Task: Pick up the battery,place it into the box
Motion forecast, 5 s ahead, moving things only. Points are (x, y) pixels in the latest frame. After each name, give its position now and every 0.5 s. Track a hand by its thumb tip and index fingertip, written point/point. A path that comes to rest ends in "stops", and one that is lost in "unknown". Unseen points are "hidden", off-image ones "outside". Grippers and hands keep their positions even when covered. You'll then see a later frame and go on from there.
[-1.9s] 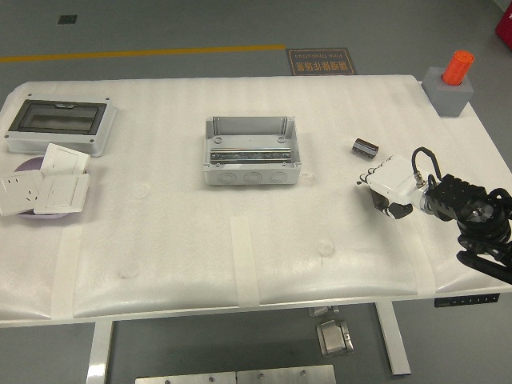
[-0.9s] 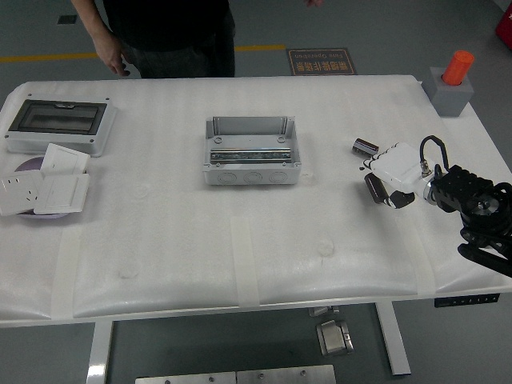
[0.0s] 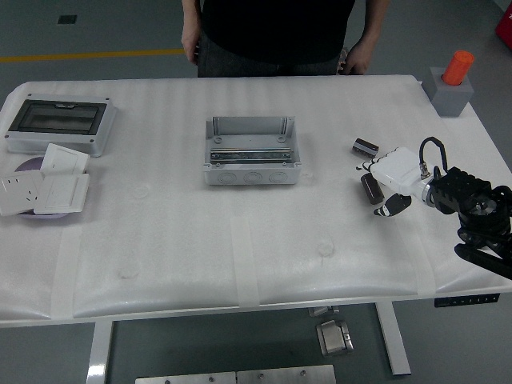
white and black robot hand: (375, 213)/(358, 168) (375, 213)/(358, 169) (374, 210)/(360, 169) (372, 202)/(363, 169) (371, 199)/(364, 169) (371, 199)/(365, 170) (372, 198)/(361, 168) (372, 198)/(355, 159) (373, 200)/(356, 159) (372, 203)/(355, 162) (370, 205)/(354, 165)
human hand on the left: (197, 58)/(196, 64) (195, 66)/(188, 78) (211, 92)/(192, 118) (225, 104)/(197, 139) (227, 106)/(199, 139) (230, 105)/(200, 139) stops
human hand on the right: (345, 73)/(352, 78) (317, 71)/(326, 79) (282, 86)/(297, 99) (272, 97)/(292, 114) stops

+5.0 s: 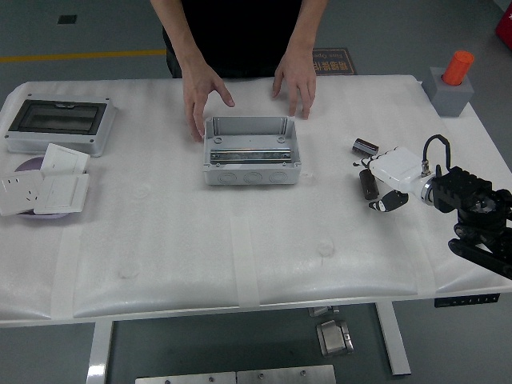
white and black robot hand: (370, 205)/(354, 165) (363, 193)/(358, 171) (363, 190)/(359, 172) (365, 187)/(358, 166) (373, 180)/(371, 157) (369, 170)/(378, 132) (369, 168)/(383, 122) (369, 180)/(382, 135) (363, 198)/(374, 153) (363, 204)/(371, 160) (364, 204)/(371, 163)

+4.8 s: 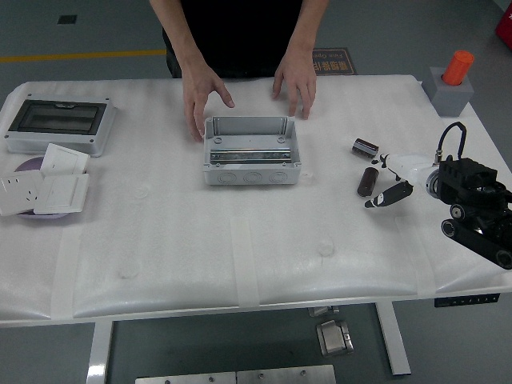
dark cylindrical battery: (368, 182) (368, 182) (368, 183) (368, 184) (367, 185) (367, 184) (356, 173) (313, 147) (279, 132) (267, 142) (267, 154)
white and black robot hand: (366, 205)/(373, 162) (361, 202)/(369, 165) (360, 201)/(369, 167) (360, 201)/(368, 168) (359, 201)/(368, 170) (359, 198)/(367, 170) (348, 188)/(355, 159) (306, 163)/(312, 132) (271, 147)/(279, 117) (259, 156)/(267, 127) (259, 164)/(266, 128)
human hand on the left: (233, 106)/(202, 138) (233, 106)/(202, 138) (233, 106)/(202, 138) (233, 106)/(202, 138) (233, 106)/(202, 138) (232, 106)/(202, 138) (222, 115)/(203, 141) (219, 116)/(200, 140) (213, 108)/(204, 126) stops
human hand on the right: (274, 97)/(292, 115) (275, 96)/(292, 115) (275, 96)/(292, 115) (275, 96)/(292, 115) (275, 96)/(292, 115) (274, 96)/(292, 115) (271, 104)/(296, 125) (276, 108)/(299, 125) (277, 100)/(295, 112) stops

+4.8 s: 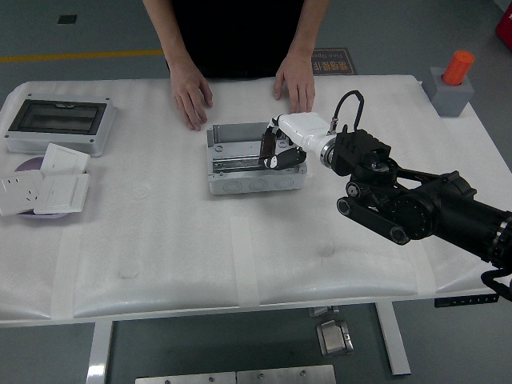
dark cylindrical battery: (268, 147) (265, 163) (257, 167) stops
dark cylindrical battery: hidden hidden (366, 148) (366, 148) (344, 168) (313, 183) (335, 173) (353, 159) (356, 154) (359, 166) (365, 164)
white and black robot hand: (259, 162)/(267, 132) (258, 168)/(264, 122) (282, 143)/(297, 95) (358, 130)/(377, 87) (360, 144)/(378, 110) (360, 150)/(376, 117) (350, 163)/(362, 129) (342, 174)/(351, 140) (347, 164)/(360, 132) (351, 148)/(368, 119) (350, 158)/(362, 126)
human hand on the right: (278, 98)/(294, 112) (278, 98)/(293, 115) (277, 99)/(292, 118) (315, 110)/(327, 122) (333, 132)/(342, 139) (298, 101)/(305, 106) (317, 134)/(328, 132) (323, 145)/(339, 144) (313, 126)/(333, 140) (316, 134)/(333, 144) (280, 91)/(287, 94)

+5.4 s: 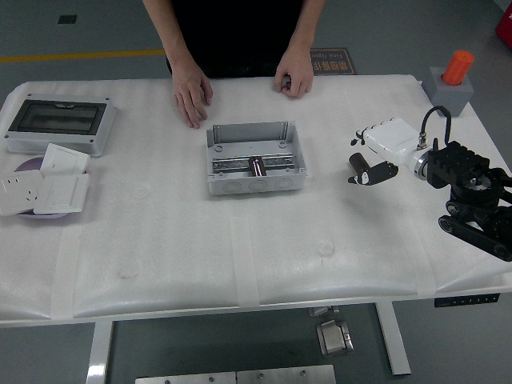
white and black robot hand: (349, 181)/(352, 144) (350, 171)/(345, 134) (367, 173)/(357, 137) (370, 166)/(356, 134) (371, 166)/(354, 137) (368, 172)/(353, 144) (367, 179)/(351, 151) (367, 183)/(352, 154) (365, 183)/(353, 152) (364, 177)/(355, 151) (363, 176)/(356, 152)
human hand on the right: (278, 90)/(285, 93) (278, 91)/(285, 94) (278, 91)/(285, 94) (278, 92)/(285, 94) (278, 91)/(285, 94) (282, 95)/(296, 99) (293, 108)/(317, 119) (299, 117)/(327, 134) (276, 98)/(297, 115) (270, 95)/(290, 113) (272, 95)/(290, 113)

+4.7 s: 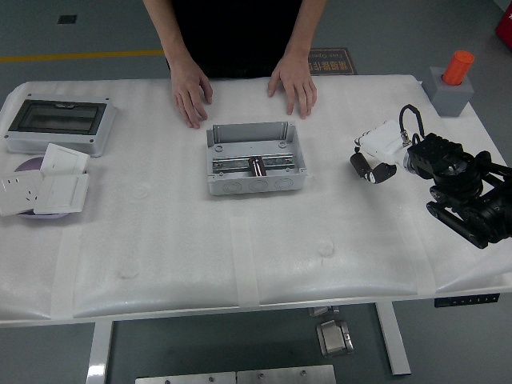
white and black robot hand: (364, 175)/(357, 150) (362, 176)/(355, 153) (362, 176)/(355, 153) (363, 172)/(356, 146) (365, 173)/(357, 144) (366, 181)/(361, 149) (365, 181)/(364, 144) (362, 178)/(363, 139) (356, 178)/(358, 140) (360, 183)/(362, 145) (358, 184)/(362, 148)

